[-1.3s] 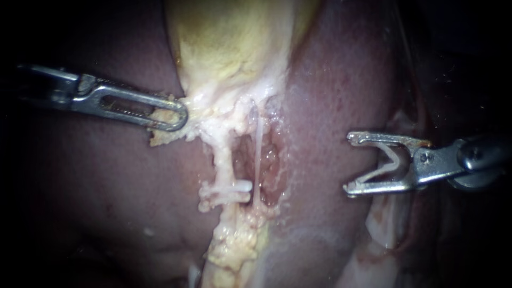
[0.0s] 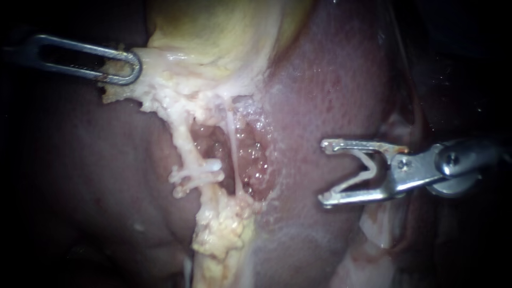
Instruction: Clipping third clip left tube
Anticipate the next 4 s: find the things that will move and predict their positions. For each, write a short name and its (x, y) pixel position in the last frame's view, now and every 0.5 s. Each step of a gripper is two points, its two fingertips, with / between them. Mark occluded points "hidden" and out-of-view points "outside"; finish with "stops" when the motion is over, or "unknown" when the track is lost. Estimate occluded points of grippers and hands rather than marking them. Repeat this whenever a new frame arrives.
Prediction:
white surgical clip: (351, 170) (281, 170) (243, 169) (230, 168) (211, 166) (198, 161) (187, 154) (184, 152) (183, 152)
right gripper: (323, 146)/(321, 201) (252, 147)/(249, 197) (215, 150)/(212, 195) (204, 150)/(201, 192) (188, 147)/(180, 192) (173, 140)/(166, 186) (159, 134)/(154, 178) (153, 132)/(150, 175) (151, 140)/(148, 169)

